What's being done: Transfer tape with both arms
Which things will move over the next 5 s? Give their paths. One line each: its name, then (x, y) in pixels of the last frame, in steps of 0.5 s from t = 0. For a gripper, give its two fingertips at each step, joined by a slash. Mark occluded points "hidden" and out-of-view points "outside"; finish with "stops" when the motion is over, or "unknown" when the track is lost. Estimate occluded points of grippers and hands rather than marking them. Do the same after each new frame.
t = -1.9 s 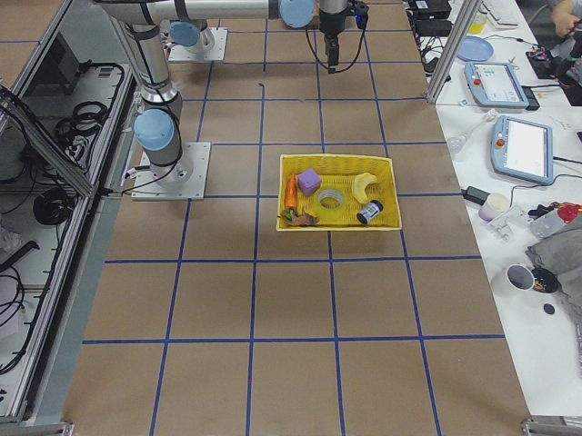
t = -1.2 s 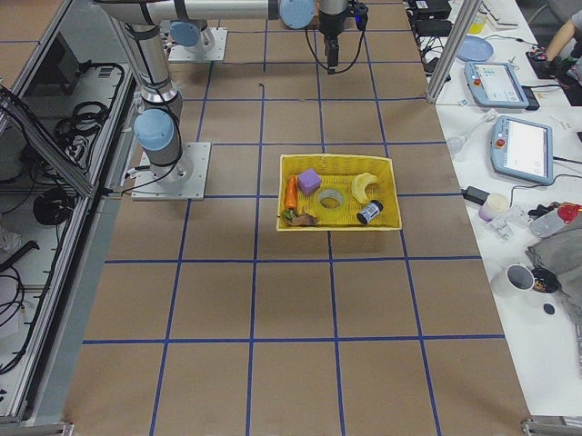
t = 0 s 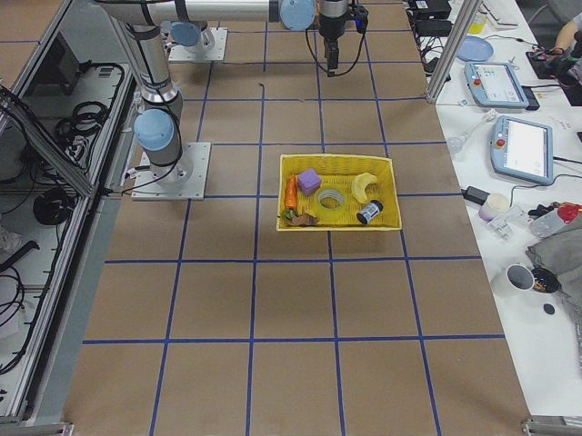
yellow tape roll: (331, 200) (331, 200) (331, 200) (331, 200) (331, 200) (331, 200) (331, 200) (339, 189) (352, 173) (363, 149) (368, 113)
robot's right gripper: (328, 58)/(331, 75) (329, 58)/(332, 76) (332, 61)/(335, 79) (342, 100)/(351, 120) (351, 162)/(367, 182) (343, 195)/(357, 215) (334, 203)/(344, 218) (338, 208)/(341, 213) (356, 193)/(360, 197) (374, 150)/(377, 154) (375, 113)/(377, 117)

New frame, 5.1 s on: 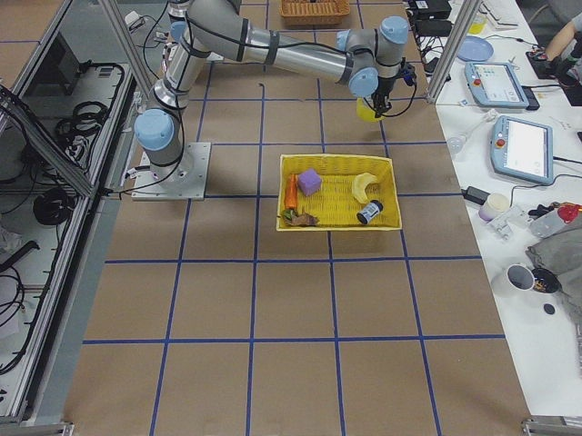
yellow tape roll: (368, 109) (367, 95) (365, 93) (365, 94) (365, 95) (366, 95) (366, 95) (366, 95) (366, 95) (366, 89) (368, 69)
robot's left gripper: outside/(314, 1) outside/(314, 1) outside/(314, 1) outside/(314, 1) outside/(315, 1) (335, 0)/(340, 10) (356, 19)/(362, 28) (364, 53)/(370, 61) (361, 76)/(365, 84) (360, 85)/(362, 89) (365, 72)/(366, 75)
robot's right gripper: (376, 112)/(377, 116) (375, 97)/(377, 101) (369, 95)/(371, 99) (368, 92)/(372, 100) (362, 71)/(370, 87) (341, 59)/(348, 75) (315, 52)/(320, 69) (317, 51)/(322, 69) (323, 53)/(328, 72) stops

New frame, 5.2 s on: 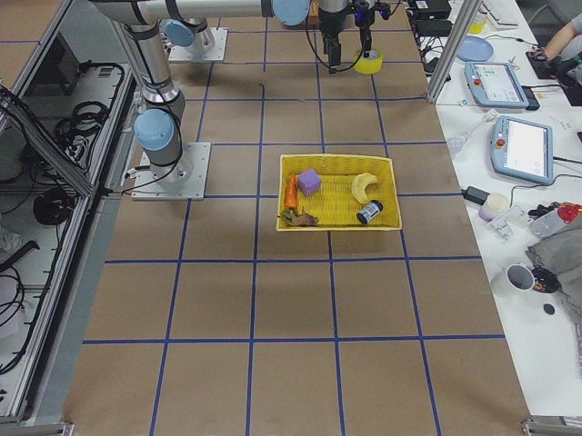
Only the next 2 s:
robot's left gripper: (367, 56)/(368, 59) (355, 6)/(356, 8) outside outside outside

